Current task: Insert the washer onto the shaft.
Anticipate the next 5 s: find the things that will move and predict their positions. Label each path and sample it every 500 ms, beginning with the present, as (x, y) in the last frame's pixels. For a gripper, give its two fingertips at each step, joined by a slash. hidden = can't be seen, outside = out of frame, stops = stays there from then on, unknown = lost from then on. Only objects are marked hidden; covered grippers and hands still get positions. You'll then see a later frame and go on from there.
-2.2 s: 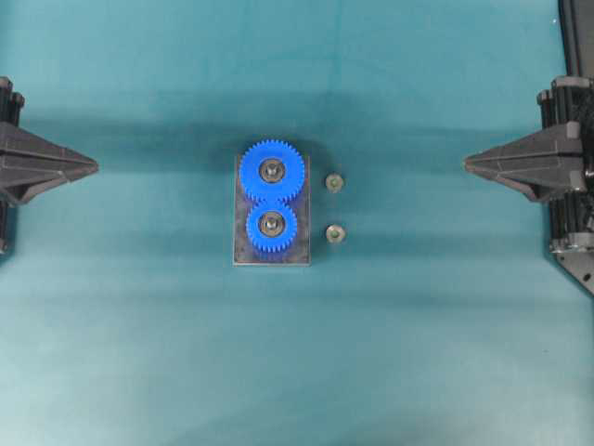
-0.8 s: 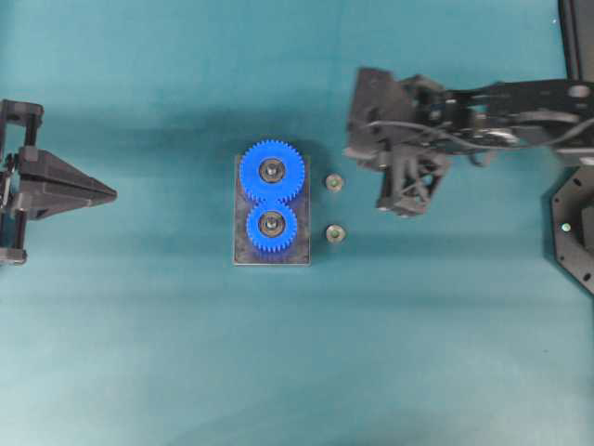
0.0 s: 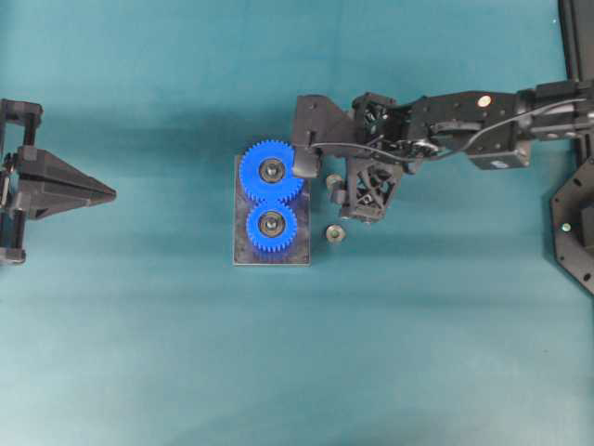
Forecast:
small metal washer: (334, 182) (334, 182) (334, 182) (334, 182) (329, 179) (286, 176) (276, 170) stops
right gripper: (337, 170)/(337, 193) (336, 172)/(335, 192) (334, 174)/(334, 191) (333, 176)/(332, 190) (331, 172)/(330, 187) (288, 169)/(288, 185) (277, 163)/(276, 178) (274, 162)/(273, 177) stops

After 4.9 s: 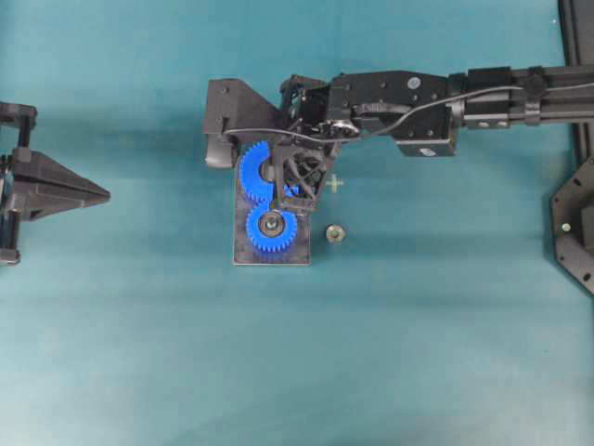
small metal washer: (335, 233) (335, 233) (335, 233) (335, 233) (335, 233) (335, 233) (335, 233) (335, 232) (326, 224) (281, 221) (273, 222)
right gripper: (272, 163)/(270, 177) (271, 158)/(269, 179) (318, 183)/(317, 205) (337, 214)/(336, 237) (337, 221)/(336, 249) (336, 222)/(335, 247) (335, 224)/(334, 243) (335, 225)/(334, 240) (329, 216)/(328, 232) (285, 214)/(284, 229) (276, 215)/(275, 230)

